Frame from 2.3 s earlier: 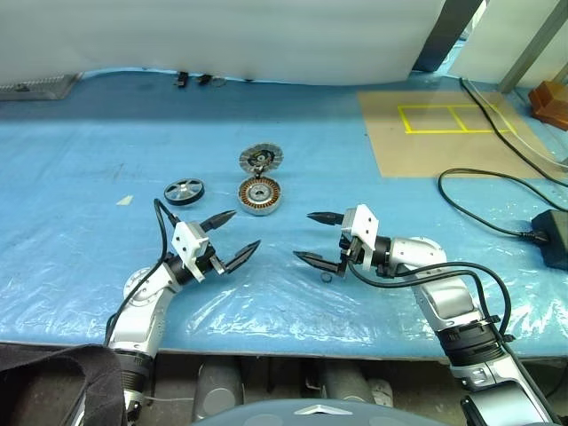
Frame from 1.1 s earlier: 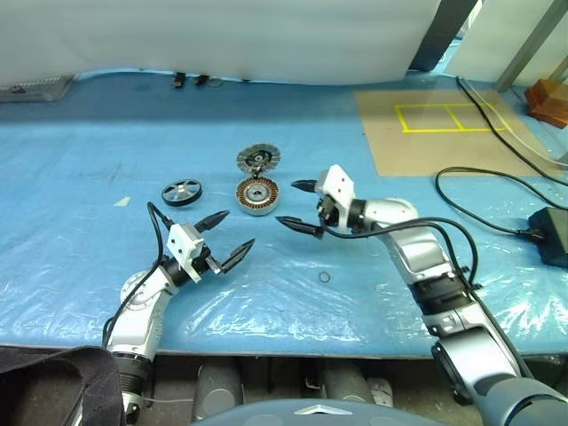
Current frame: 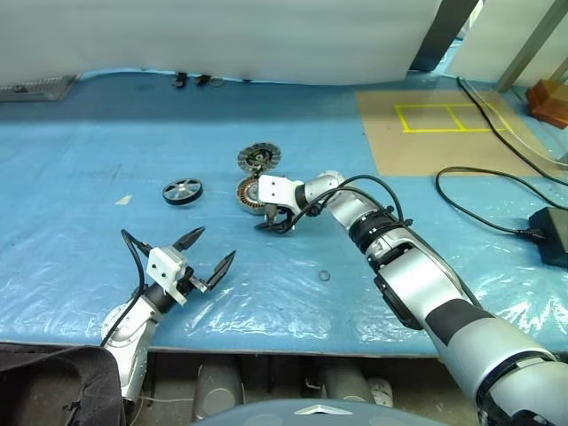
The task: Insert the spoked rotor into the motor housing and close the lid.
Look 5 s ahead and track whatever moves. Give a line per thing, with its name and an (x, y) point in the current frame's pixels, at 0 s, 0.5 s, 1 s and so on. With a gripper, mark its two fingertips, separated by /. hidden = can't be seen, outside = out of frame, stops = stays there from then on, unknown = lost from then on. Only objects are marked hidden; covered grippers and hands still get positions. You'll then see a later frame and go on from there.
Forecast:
motor housing with copper coils: (258, 195) (256, 197) (251, 201) (249, 216) (248, 231) (247, 241) stops
round metal lid: (259, 158) (256, 160) (251, 167) (246, 180) (242, 193) (239, 201) stops
small ring washer: (325, 277) (325, 277) (325, 277) (325, 277) (325, 277) (325, 277) (325, 277) (325, 277) (319, 273) (288, 253) (257, 233)
left gripper: (205, 227)/(236, 250) (206, 223)/(237, 247) (204, 220)/(235, 245) (205, 219)/(235, 246) (206, 218)/(235, 246) (210, 224)/(237, 254) (217, 233)/(242, 265) (220, 231)/(245, 264) (220, 229)/(245, 262) (213, 230)/(240, 261) (206, 231)/(234, 260)
right gripper: (260, 189)/(254, 227) (256, 185)/(251, 221) (251, 184)/(248, 218) (259, 192)/(256, 226) (267, 201)/(264, 233) (290, 219)/(287, 250) (319, 249)/(315, 281) (321, 264)/(320, 297) (318, 263)/(316, 286) (287, 244)/(287, 262) (256, 226)/(258, 239)

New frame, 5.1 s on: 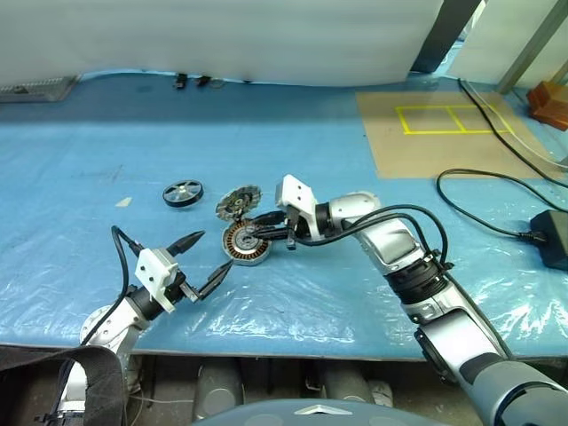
motor housing with copper coils: (247, 242) (247, 242) (247, 242) (247, 242) (247, 242) (247, 242) (247, 242) (247, 242) (247, 236) (250, 228) (249, 227)
round metal lid: (239, 202) (239, 202) (239, 202) (239, 202) (239, 202) (239, 202) (239, 202) (239, 202) (244, 195) (253, 189) (251, 189)
left gripper: (205, 232)/(233, 260) (203, 233)/(233, 260) (206, 232)/(234, 260) (208, 229)/(236, 257) (208, 229)/(236, 258) (208, 230)/(237, 258) (209, 230)/(238, 258) (211, 227)/(239, 256) (214, 225)/(242, 254) stops
right gripper: (250, 222)/(252, 234) (249, 229)/(247, 240) (247, 230)/(244, 241) (248, 229)/(247, 241) (246, 228)/(245, 236) (243, 227)/(243, 232) (243, 228)/(243, 233) (244, 230)/(244, 235) (244, 225)/(244, 230) (247, 218)/(247, 223) (247, 218)/(247, 222)

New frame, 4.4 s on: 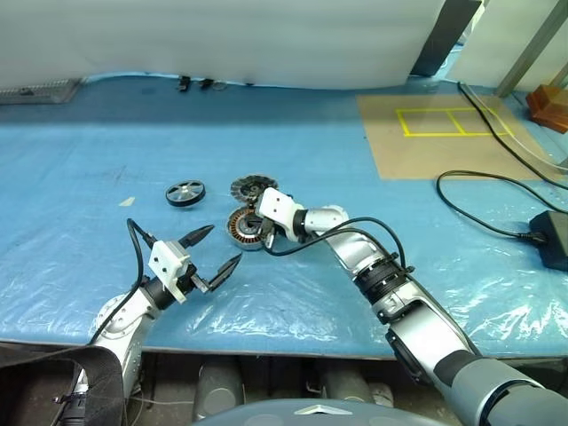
round metal lid: (254, 189) (252, 189) (248, 188) (242, 190) (236, 193) stops

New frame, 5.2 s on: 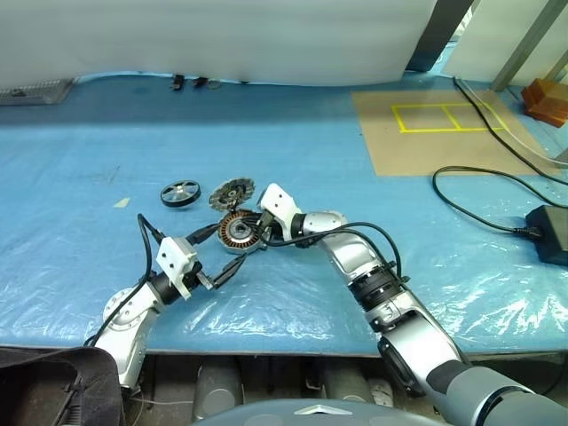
round metal lid: (232, 194) (232, 194) (232, 194) (232, 194) (235, 194) (240, 193) stops
spoked rotor: (183, 192) (183, 192) (183, 192) (183, 192) (185, 191) (188, 191) (191, 190) (186, 192) (192, 192) (208, 196) (219, 206)
left gripper: (219, 224)/(247, 253) (219, 223)/(247, 252) (216, 217)/(242, 247) (179, 177)/(204, 200) (172, 163)/(190, 183) (172, 167)/(186, 185) (183, 171)/(193, 191) (184, 180)/(191, 197) (188, 184)/(194, 196) (202, 188)/(208, 199) (213, 199)/(219, 209)
right gripper: (240, 217)/(241, 221) (236, 223)/(236, 227) (234, 224)/(234, 228) (269, 214)/(269, 217) (278, 215)/(278, 217) (281, 216)/(280, 218) (284, 214)/(284, 217) (285, 216)/(285, 218) (285, 215)/(285, 218) (287, 214)/(287, 217) (290, 219)/(290, 221)

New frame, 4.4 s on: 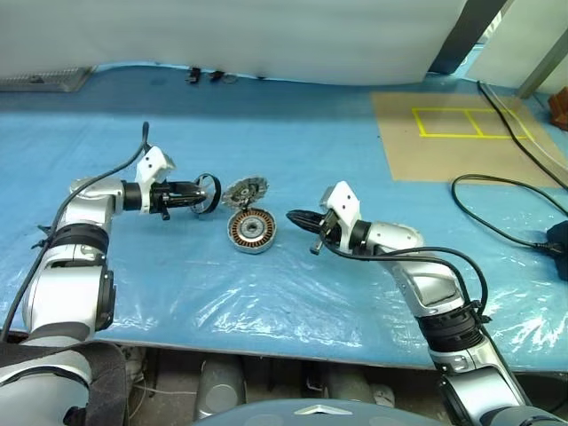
round metal lid: (244, 193) (242, 193) (241, 193) (239, 193) (232, 193) (242, 191) (242, 191) (242, 192) (245, 193) (250, 204) (256, 223)
spoked rotor: (206, 193) (217, 204) (228, 214) (237, 222) (246, 226) (248, 227) stops
left gripper: (200, 186)/(206, 197) (211, 197)/(217, 207) (222, 207)/(228, 217) (231, 216)/(237, 225) (228, 220)/(244, 240) (237, 221)/(243, 229) (254, 215)/(259, 219) (238, 213)/(241, 216) (223, 187)/(226, 189) (246, 190)/(247, 194) (262, 212)/(263, 216)
right gripper: (287, 213)/(287, 216) (290, 218)/(290, 220) (292, 222)/(292, 225) (295, 226)/(295, 229) (293, 226)/(293, 229) (294, 226)/(294, 229) (294, 222)/(294, 225) (294, 218)/(294, 221) (293, 228)/(292, 231) (295, 236)/(295, 238) (292, 234)/(290, 240)

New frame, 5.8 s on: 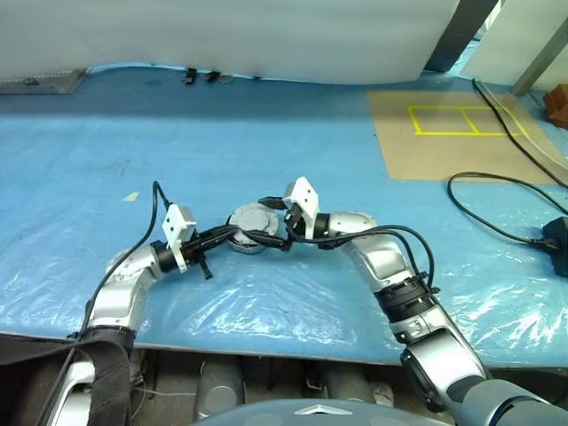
motor housing with copper coils: (250, 231) (247, 231) (243, 231) stops
round metal lid: (254, 223) (249, 224) (246, 225) (241, 225) (239, 225) (237, 225) (235, 225) (236, 226) stops
left gripper: (236, 226)/(239, 229) (220, 230)/(222, 233) (214, 228)/(216, 232) (212, 227)/(214, 230) (210, 228)/(212, 231) (208, 229)/(211, 232) (207, 231)/(209, 233) (215, 217)/(218, 220) (226, 214)/(228, 216) (236, 219)/(238, 222) (242, 221)/(244, 225)
right gripper: (258, 201)/(242, 233) (244, 205)/(230, 238) (243, 206)/(231, 236) (239, 207)/(229, 234) (236, 207)/(226, 233) (234, 207)/(224, 233) (233, 208)/(221, 233) (234, 208)/(221, 234) (235, 208)/(220, 236) stops

